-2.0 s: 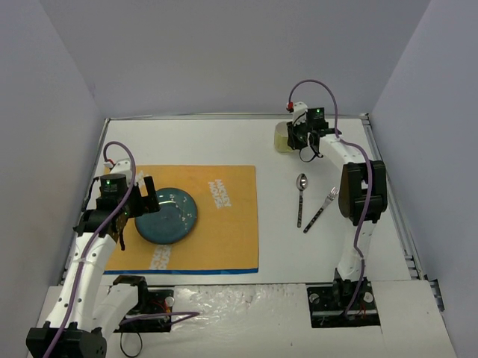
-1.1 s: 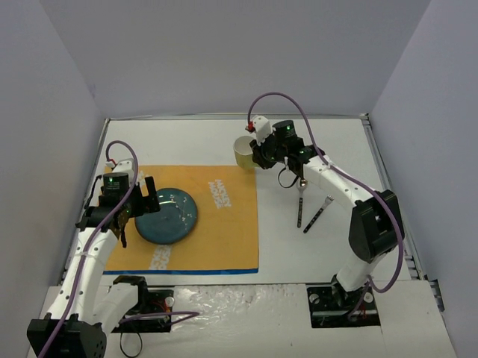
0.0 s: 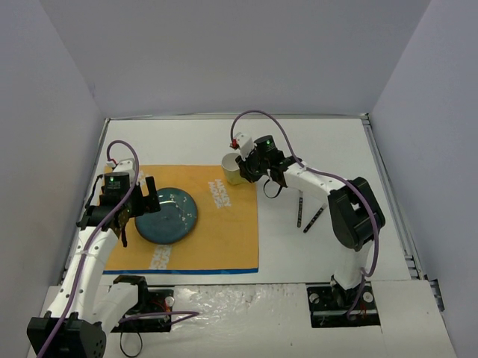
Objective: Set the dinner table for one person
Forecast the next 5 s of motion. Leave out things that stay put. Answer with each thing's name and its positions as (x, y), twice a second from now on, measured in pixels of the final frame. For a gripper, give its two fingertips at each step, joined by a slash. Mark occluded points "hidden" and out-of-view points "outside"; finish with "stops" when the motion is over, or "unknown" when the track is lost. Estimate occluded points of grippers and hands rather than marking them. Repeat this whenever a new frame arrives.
dark-handled spoon: (301, 199) (301, 199) (301, 199) (300, 199) (295, 200) (272, 207) (232, 225) (228, 225) (225, 225) stops
robot's right gripper: (241, 174)/(244, 172) (248, 173)/(266, 160) (283, 177)/(310, 178) (292, 201)/(305, 203) (297, 203)/(300, 204) (267, 213)/(271, 213) (227, 229)/(230, 229) (224, 230)/(227, 230) stops

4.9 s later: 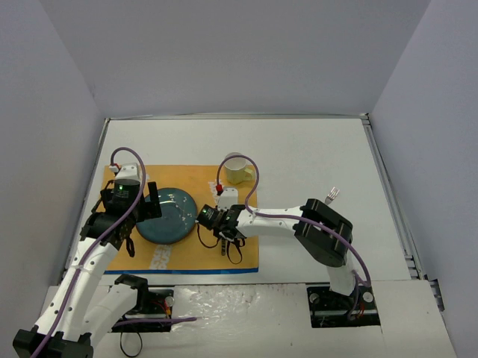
dark-handled fork: (321, 210) (321, 210) (321, 210) (321, 210) (321, 210) (321, 209) (320, 209) (318, 209) (318, 209) (310, 207) (306, 206)
robot's left gripper: (122, 211)/(153, 205) (122, 211)/(153, 206) (124, 211)/(155, 206) (130, 210)/(160, 207) (132, 209)/(162, 207) (133, 209)/(163, 206) (133, 209)/(163, 207) stops
robot's right gripper: (222, 230)/(225, 230) (218, 227)/(231, 228) (271, 188)/(292, 195) (341, 180)/(358, 192) (327, 186)/(342, 194) (326, 189)/(336, 193) (329, 192)/(331, 193) (324, 187)/(332, 189) (320, 184)/(327, 185) (322, 188)/(323, 188) (320, 182)/(321, 182)

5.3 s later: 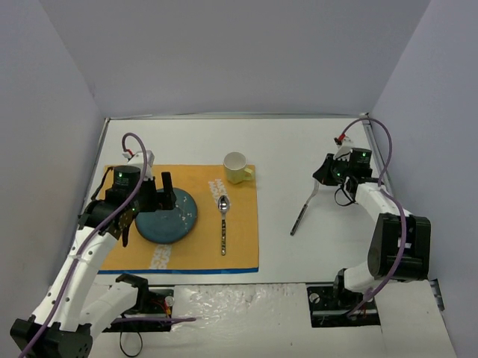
dark-handled fork: (305, 206) (297, 206) (293, 205) (292, 206) (292, 207) (292, 208) (293, 209) (290, 207) (281, 201) (204, 180) (153, 187)
robot's left gripper: (146, 199)/(175, 198) (182, 196)/(208, 200) (235, 194)/(259, 205) (269, 202)/(289, 215) (284, 203)/(301, 213) (288, 211)/(299, 217) (293, 214)/(299, 217) (292, 212)/(294, 213) (279, 205)/(281, 207) (206, 177)/(209, 177) (120, 196)/(124, 195)
robot's right gripper: (313, 175)/(314, 175) (306, 177)/(307, 177) (302, 174)/(303, 174) (301, 174)/(301, 175) (301, 177)/(301, 177) (301, 177)/(301, 178) (300, 178)/(301, 178) (301, 177)/(301, 177) (296, 164)/(316, 166) (313, 147)/(339, 150) (283, 164)/(308, 159)

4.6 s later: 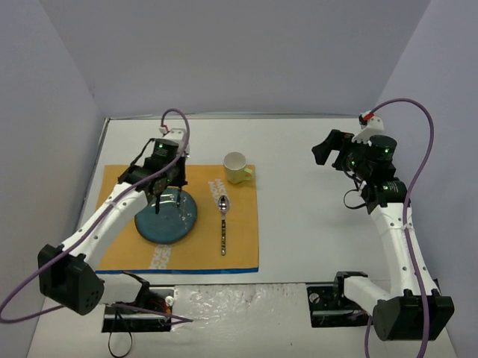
dark-handled fork: (182, 175) (142, 192) (116, 206) (116, 217) (116, 222) stops
robot's left gripper: (181, 177)/(185, 177) (118, 199)/(122, 199) (112, 212)/(116, 212) (113, 224)/(116, 224) (113, 227)/(116, 227) (111, 227)/(115, 227) (100, 225)/(118, 226) (88, 207)/(115, 209) (76, 170)/(115, 165) (47, 216)/(92, 208) (44, 250)/(87, 239)
robot's right gripper: (313, 149)/(339, 152) (277, 169)/(303, 163) (281, 181)/(307, 171) (285, 183)/(312, 172) (285, 184)/(312, 173) (285, 184)/(312, 173) (286, 184)/(313, 173) (285, 185)/(312, 174) (303, 158)/(336, 154) (354, 159)/(392, 165) (353, 173)/(390, 181)

